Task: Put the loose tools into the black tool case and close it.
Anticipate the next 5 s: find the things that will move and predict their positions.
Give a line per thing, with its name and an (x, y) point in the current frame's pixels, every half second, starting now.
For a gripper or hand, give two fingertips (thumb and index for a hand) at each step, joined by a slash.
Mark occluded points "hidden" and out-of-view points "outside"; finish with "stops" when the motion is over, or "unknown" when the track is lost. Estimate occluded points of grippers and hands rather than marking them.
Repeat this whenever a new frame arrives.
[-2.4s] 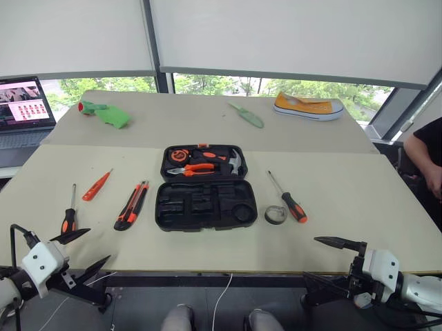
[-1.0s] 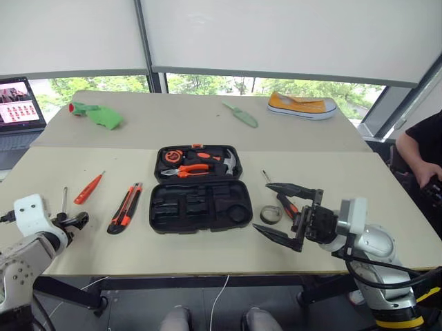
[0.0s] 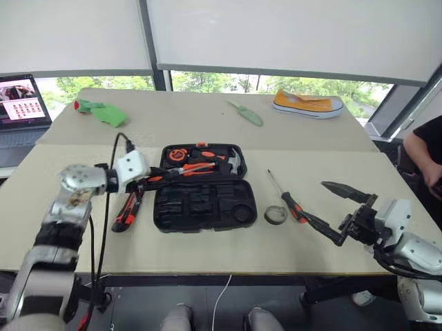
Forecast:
black and orange screwdriver: (176, 173) (186, 182) (193, 187) (196, 189) (197, 189) (200, 191) (197, 192) (196, 191) (198, 191) (198, 191) (193, 191)
black and orange screwdriver: (289, 199) (291, 200) (293, 200) (292, 200) (294, 200) (295, 202) (291, 200) (288, 198) (292, 200) (292, 199) (274, 179)
orange voltage tester pen: (93, 186) hidden (99, 183) (99, 185) (102, 184) (105, 186) (98, 188) (98, 188) (97, 188) (97, 188) (92, 190)
orange and black utility knife: (130, 208) (131, 207) (134, 205) (134, 206) (137, 205) (140, 206) (133, 208) (133, 207) (133, 207) (133, 207) (128, 209)
left gripper: (177, 172)/(175, 177) (183, 179)/(181, 184) (192, 184)/(190, 189) (196, 181)/(194, 186) (199, 184)/(198, 188) (204, 188)/(203, 192) (180, 178)/(186, 200) (156, 202)/(160, 234) (169, 202)/(173, 234) (172, 200)/(177, 233) (160, 199)/(168, 229)
right gripper: (321, 183)/(298, 211) (321, 185)/(299, 212) (320, 191)/(298, 218) (319, 197)/(297, 223) (318, 201)/(296, 227) (313, 203)/(292, 228) (347, 218)/(322, 235) (366, 219)/(340, 232) (324, 199)/(305, 211) (310, 202)/(299, 210) (285, 185)/(281, 192)
human hand: (441, 184)/(432, 191) (441, 187)/(435, 195) (441, 191)/(438, 199) (441, 186)/(433, 192) (441, 190)/(438, 197) (441, 192)/(440, 200) (441, 181)/(433, 189) (441, 177)/(433, 193) (441, 178)/(435, 185) (441, 179)/(435, 187) (441, 173)/(428, 182)

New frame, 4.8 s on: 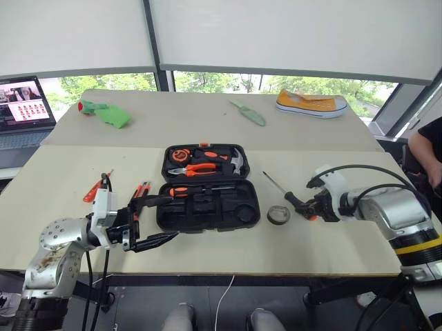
black tool case: (207, 188) (203, 189) (201, 189) (199, 188) (198, 188) (196, 189) (195, 189) (196, 189) (197, 189) stops
black and orange screwdriver: (198, 190) (193, 191) (192, 190) (189, 190) (188, 191) (186, 192) (185, 192) (185, 192) (187, 191) stops
black and orange screwdriver: (291, 199) (250, 184) (211, 193) (210, 193) (213, 193) (209, 195) (209, 195) (210, 195) stops
orange voltage tester pen: (97, 188) (91, 190) (90, 190) (88, 190) (86, 191) (84, 192) (83, 193) (83, 192) (84, 191) (85, 190) (95, 190)
orange and black utility knife: (133, 207) (127, 209) (126, 209) (124, 210) (123, 211) (121, 211) (120, 212) (120, 211) (121, 210) stops
roll of tape: (278, 215) (273, 213) stops
left gripper: (174, 199)/(180, 232) (150, 201)/(161, 229) (134, 204)/(152, 229) (135, 207)/(154, 232) (135, 206)/(154, 229) (137, 201)/(157, 224) (119, 197)/(142, 216) (108, 191)/(126, 205) (101, 185)/(111, 193) (95, 180)/(98, 185) (100, 187)/(101, 199)
right gripper: (303, 203)/(296, 210) (261, 187)/(259, 193) (222, 189)/(222, 195) (219, 184)/(219, 191) (207, 161)/(206, 171) (200, 188)/(201, 192) (201, 179)/(201, 183) (218, 171)/(213, 183) (240, 165)/(229, 187) (259, 159)/(243, 191) (256, 163)/(242, 197)
human hand: (441, 180)/(435, 188) (441, 173)/(428, 183) (441, 174)/(427, 183) (439, 177)/(421, 180) (440, 174)/(424, 185) (439, 172)/(424, 187) (438, 172)/(421, 182) (438, 172)/(422, 183) (439, 174)/(424, 187) (440, 176)/(427, 191) (441, 177)/(430, 194)

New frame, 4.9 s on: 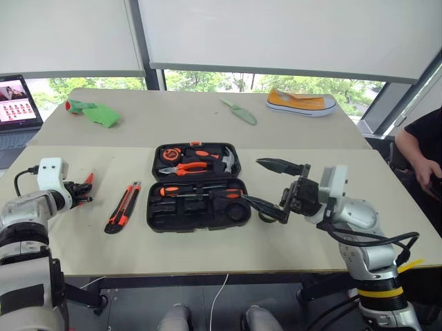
orange voltage tester pen: (84, 190) (162, 192) (180, 197) (186, 200) (185, 200) (183, 201) (180, 204) (178, 205) (178, 205) (180, 204) (176, 205)
left gripper: (91, 186)/(93, 199) (158, 190)/(158, 198) (177, 192)/(176, 202) (186, 194)/(186, 205) (189, 193)/(188, 204) (190, 193)/(189, 196) (182, 197)/(181, 200) (179, 198)/(178, 201) (179, 198)/(177, 201) (178, 201)/(176, 206) (128, 194)/(137, 207)
right gripper: (256, 161)/(240, 195) (260, 176)/(253, 210) (258, 183)/(252, 217) (258, 188)/(251, 221) (260, 188)/(253, 221) (260, 191)/(253, 223) (262, 196)/(255, 227) (261, 196)/(255, 225) (259, 194)/(254, 222) (260, 192)/(253, 220) (276, 195)/(268, 226)
human hand: (441, 177)/(430, 193) (441, 179)/(436, 198) (441, 179)/(435, 197) (441, 180)/(435, 198) (441, 180)/(436, 199) (441, 179)/(437, 198) (441, 178)/(436, 193) (441, 177)/(429, 186) (441, 172)/(428, 186) (441, 180)/(426, 194) (440, 198)/(409, 195)

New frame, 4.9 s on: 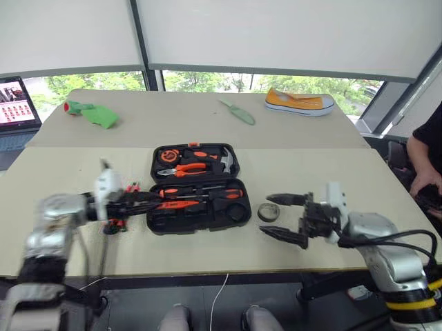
orange and black utility knife: (122, 210) (123, 209) (126, 208) (128, 205) (143, 196) (192, 215) (193, 216) (194, 217) stops
left gripper: (162, 196)/(161, 203) (126, 198)/(140, 207) (123, 203)/(143, 208) (123, 204)/(139, 206) (141, 191)/(148, 204) (186, 207)/(188, 223) (190, 208)/(190, 219) (192, 208)/(191, 212) (206, 215)/(205, 219) (212, 216)/(211, 220) (211, 212)/(209, 216)
right gripper: (266, 197)/(258, 227) (271, 188)/(264, 220) (266, 178)/(259, 212) (261, 174)/(256, 212) (279, 186)/(273, 222) (288, 198)/(283, 233) (289, 196)/(283, 231) (289, 194)/(280, 228) (288, 198)/(280, 230) (288, 201)/(280, 233) (288, 201)/(280, 233)
human hand: (440, 192)/(412, 196) (438, 194)/(410, 191) (436, 188)/(411, 185) (423, 187)/(407, 183) outside (423, 204)/(412, 192) outside outside outside outside outside

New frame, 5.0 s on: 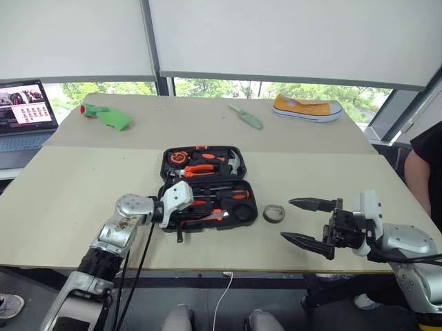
black tool case: (206, 189) (205, 191) (203, 191) (202, 191) (204, 190) (202, 190) (203, 190) (204, 190) (202, 190) (200, 190) (199, 196)
black and orange screwdriver: (219, 195) (218, 197) (217, 197) (216, 197) (218, 197) (216, 197) (217, 197) (218, 197) (216, 196) (214, 196) (213, 203)
orange voltage tester pen: (185, 203) (184, 205) (183, 205) (181, 206) (182, 206) (181, 206) (181, 206) (182, 205) (180, 206) (178, 206) (178, 211)
orange and black utility knife: (196, 218) (196, 220) (194, 219) (192, 221) (193, 221) (192, 221) (193, 221) (193, 221) (192, 221) (191, 221) (186, 227)
roll of tape: (274, 214) (273, 215) (272, 215) (271, 214) (273, 215) (271, 213) (238, 211) (244, 212) (241, 213) (239, 214) (238, 225)
left gripper: (211, 212)/(209, 216) (210, 214)/(209, 218) (164, 214)/(173, 240) (161, 211)/(169, 242) (167, 210)/(176, 241) (168, 208)/(179, 239) (168, 214)/(177, 246) (167, 212)/(177, 242) (160, 197)/(166, 215) (151, 178)/(152, 181) (175, 181)/(175, 184)
right gripper: (288, 201)/(280, 233) (287, 206)/(278, 237) (339, 228)/(321, 250) (303, 211)/(292, 237) (272, 213)/(265, 234) (271, 213)/(266, 221) (235, 213)/(231, 221) (243, 214)/(239, 221) (243, 197)/(242, 202) (244, 177)/(244, 179) (235, 185)/(235, 188)

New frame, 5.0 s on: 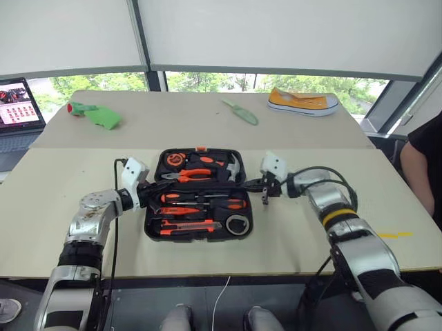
black tool case: (199, 196) (198, 198) (204, 197) (218, 209) (218, 211) (217, 211) (218, 210) (217, 201) (220, 214) (225, 230) (224, 230)
black and orange screwdriver: (190, 197) (189, 199) (196, 198) (208, 210) (209, 212) (207, 212) (207, 211) (207, 205) hidden hidden hidden
black and orange screwdriver: (213, 203) (212, 206) (218, 206) (232, 218) (233, 220) (231, 220) (231, 219) (231, 212) hidden hidden hidden
orange voltage tester pen: (178, 211) (175, 213) (182, 211) (194, 224) (195, 226) (193, 227) (193, 226) (193, 217) hidden hidden hidden
orange and black utility knife: (186, 227) (184, 230) (191, 228) (204, 243) (206, 245) (204, 246) (204, 245) (204, 233) (205, 240) hidden hidden
roll of tape: (238, 225) (235, 228) (242, 228) (259, 242) (260, 244) (258, 244) (259, 243) (258, 232) (261, 238) hidden hidden
left gripper: (175, 181)/(175, 184) (152, 177)/(153, 180) (164, 185)/(165, 189) (175, 199)/(175, 202) (150, 189)/(164, 202) (173, 179)/(173, 183) (184, 182)/(182, 187) (178, 178)/(178, 183) (165, 195)/(168, 203) (144, 214)/(154, 228) (162, 184)/(163, 187)
right gripper: (235, 185)/(235, 188) (249, 202)/(249, 205) (244, 191)/(244, 194) (257, 200)/(258, 203) (289, 185)/(280, 199) (263, 181)/(262, 187) (254, 185)/(253, 190) (256, 177)/(256, 182) (269, 193)/(267, 199) (288, 209)/(283, 221) (287, 252)/(287, 255)

